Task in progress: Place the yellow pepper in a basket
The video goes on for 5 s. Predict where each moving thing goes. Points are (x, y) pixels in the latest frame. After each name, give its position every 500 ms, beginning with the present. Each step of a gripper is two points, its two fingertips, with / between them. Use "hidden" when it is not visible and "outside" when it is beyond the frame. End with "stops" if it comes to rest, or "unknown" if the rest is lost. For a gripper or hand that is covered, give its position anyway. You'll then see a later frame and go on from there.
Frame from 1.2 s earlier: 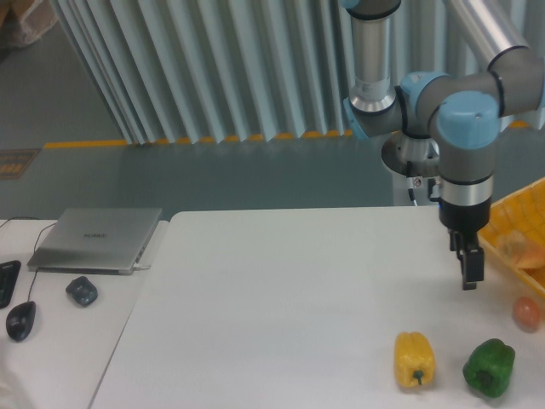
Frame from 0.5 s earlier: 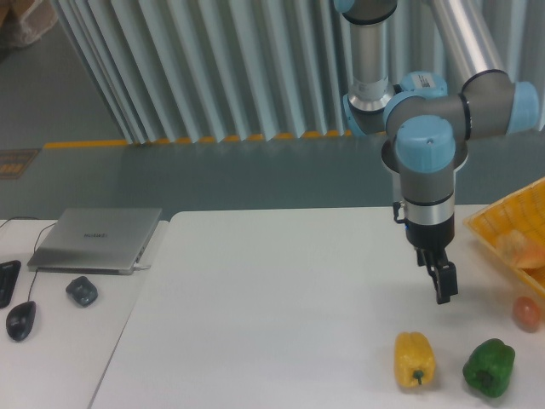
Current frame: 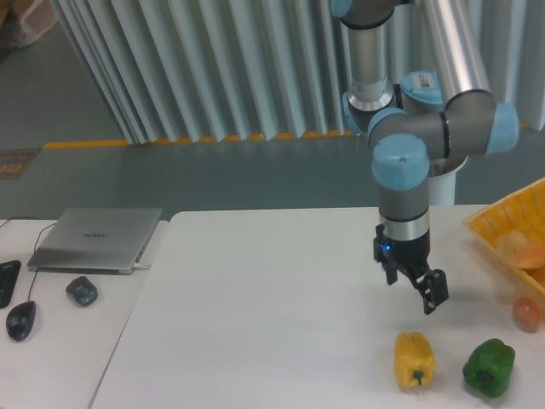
yellow bell pepper: (414, 360) (414, 360) (414, 360) (414, 360) (414, 360) (412, 359) (411, 359) (410, 358) (408, 357) (418, 326) (445, 285)
gripper: (427, 310)/(392, 284) (428, 326)/(382, 313) (450, 332)/(399, 330) (430, 345)/(381, 340) (431, 353)/(382, 348) (441, 347)/(390, 342) (442, 349)/(392, 345) (437, 355)/(388, 350) (421, 356)/(397, 353) (425, 325)/(403, 318) (458, 284)/(443, 268)

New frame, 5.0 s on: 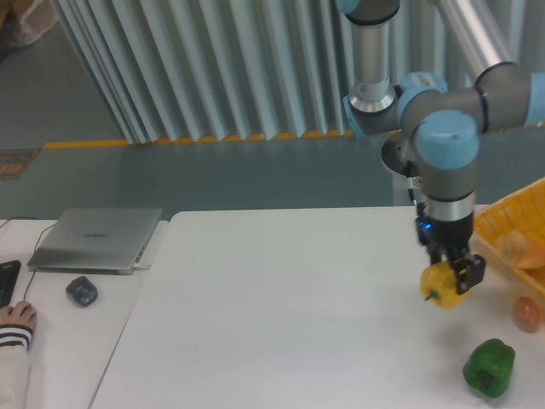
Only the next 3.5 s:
yellow bell pepper: (445, 285) (486, 249) (530, 237) hidden hidden hidden hidden hidden
gripper: (458, 284)/(443, 268) (489, 254)/(479, 236) outside/(534, 221) outside outside outside outside/(538, 255) (503, 289)/(476, 256)

